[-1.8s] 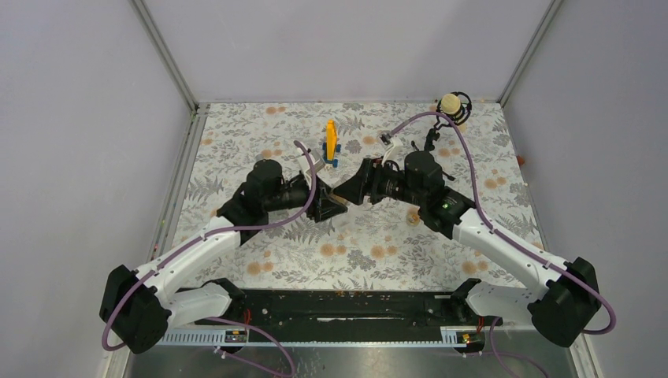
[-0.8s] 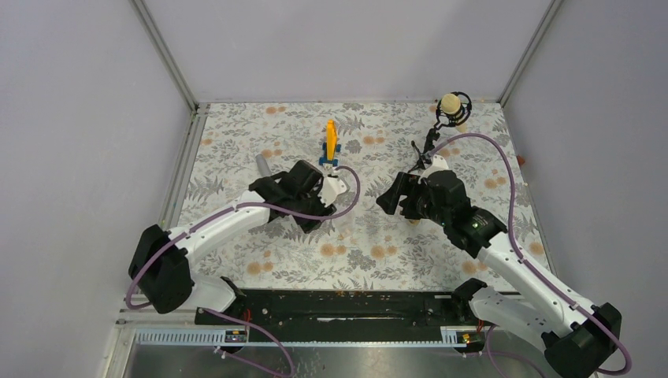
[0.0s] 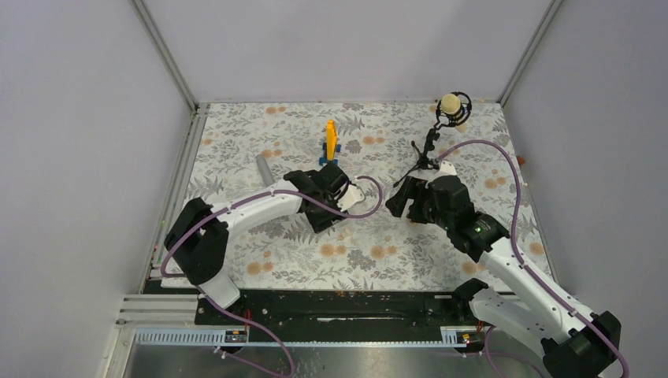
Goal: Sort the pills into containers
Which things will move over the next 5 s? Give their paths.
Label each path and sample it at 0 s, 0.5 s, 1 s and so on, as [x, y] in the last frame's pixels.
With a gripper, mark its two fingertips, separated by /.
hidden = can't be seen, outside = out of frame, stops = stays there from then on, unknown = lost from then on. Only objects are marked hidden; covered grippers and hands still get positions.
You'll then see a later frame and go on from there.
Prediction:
clear pill bottle: hidden hidden hidden hidden hidden hidden [317, 182] [328, 184] [334, 188] [335, 189] [342, 195]
robot's left gripper: [316, 215]/[323, 229] [315, 216]/[321, 229] [317, 217]/[322, 231] [316, 217]/[321, 231] [314, 212]/[321, 226] [311, 190]/[322, 204] [320, 178]/[331, 191] [333, 184]/[342, 197] [336, 188]/[344, 202] [338, 190]/[345, 203] [341, 195]/[349, 208]
robot's right gripper: [387, 202]/[410, 206] [394, 203]/[417, 207] [396, 204]/[419, 209] [396, 204]/[419, 209] [397, 206]/[420, 211] [404, 211]/[429, 216] [398, 220]/[426, 222] [402, 223]/[427, 224] [402, 218]/[424, 220] [405, 219]/[419, 220] [404, 212]/[417, 214]

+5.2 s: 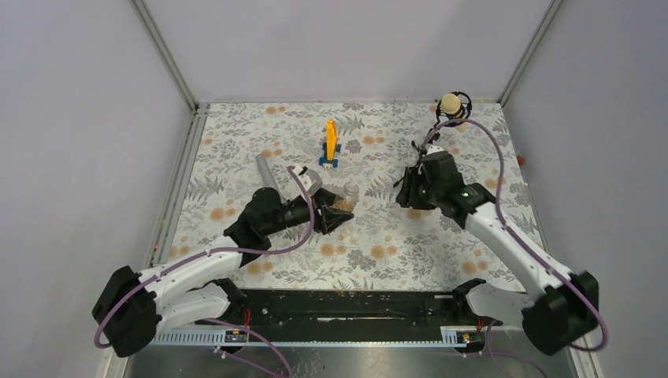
clear pill bottle: [347, 198] [359, 208] [366, 214] [370, 217] [371, 216] [369, 216] [366, 215] stops
robot's left gripper: [346, 201]/[353, 213] [359, 204]/[364, 219] [365, 212]/[368, 228] [368, 215]/[371, 231] [367, 213]/[370, 229] [370, 214]/[372, 230] [366, 217]/[367, 234] [363, 211]/[365, 228] [362, 210]/[366, 226] stops
robot's right gripper: [398, 199]/[411, 199] [383, 206]/[390, 201] [381, 208]/[388, 203] [381, 210]/[389, 206] [383, 214]/[391, 210] [381, 211]/[390, 207] [377, 219]/[385, 214] [374, 212]/[383, 209] [372, 206]/[382, 208] [368, 204]/[378, 209] [367, 203]/[379, 209]

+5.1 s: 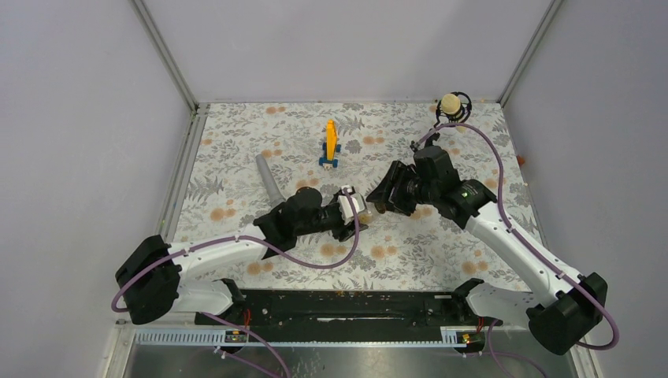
robot's right gripper: [367, 198]/[380, 205] [368, 191]/[393, 196] [366, 204]/[387, 193] [362, 213]/[374, 203] [358, 201]/[368, 199] [351, 193]/[374, 194] [363, 212]/[382, 196] [360, 208]/[370, 199] [352, 193]/[373, 187] [363, 210]/[379, 196] [357, 206]/[369, 197]

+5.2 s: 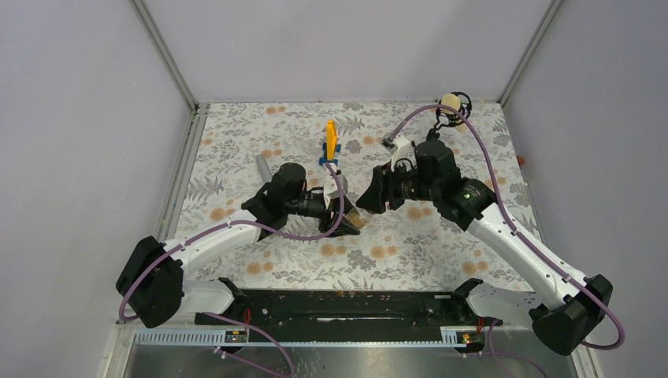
robot's right gripper: [357, 202]/[367, 196] [361, 191]/[384, 188] [362, 213]/[378, 200] [360, 199]/[371, 199] [362, 201]/[384, 195] [361, 206]/[370, 202] [357, 195]/[380, 196] [365, 211]/[381, 195] [367, 216]/[374, 204] [366, 197]/[376, 194] [369, 196]/[391, 184]

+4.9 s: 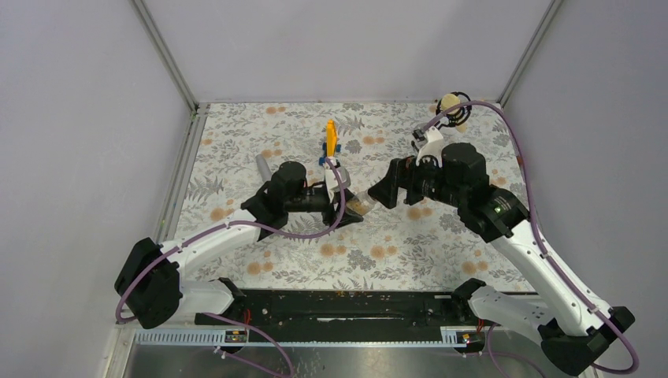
clear pill bottle: [360, 205] [360, 215] [359, 223] [356, 219] [353, 213] [352, 212] [350, 198] [362, 195] [374, 194] hidden hidden
robot's left gripper: [360, 203]/[364, 217] [363, 219]/[362, 235] [361, 222]/[360, 237] [355, 218]/[357, 233] [355, 208]/[357, 224] [356, 212]/[357, 228] [346, 193]/[352, 208] [349, 189]/[356, 203] [325, 179]/[348, 197] [294, 167]/[323, 172] [296, 180]/[323, 180]
robot's right gripper: [369, 190]/[392, 181] [372, 220]/[385, 200] [366, 220]/[375, 204] [361, 206]/[368, 203] [359, 206]/[377, 195] [361, 211]/[369, 204] [355, 189]/[366, 190] [345, 189]/[356, 189] [375, 187]/[391, 188] [399, 207]/[415, 207] [393, 208]/[422, 208]

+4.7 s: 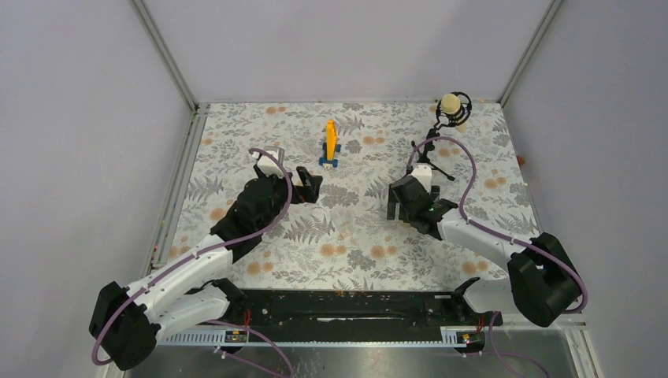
robot's left gripper: [292, 173]/[320, 176] [301, 187]/[326, 187] [293, 191]/[318, 188] [290, 195]/[313, 189] [288, 197]/[311, 191] [298, 215]/[318, 208] [314, 214]/[326, 204] [326, 211]/[334, 203] [335, 210]/[339, 205] stops
robot's right gripper: [395, 209]/[423, 210] [376, 210]/[404, 206] [346, 237]/[371, 229] [334, 238]/[355, 229] [341, 235]/[355, 229] [340, 234]/[352, 228] [342, 224]/[354, 219] [341, 227]/[353, 221] stops

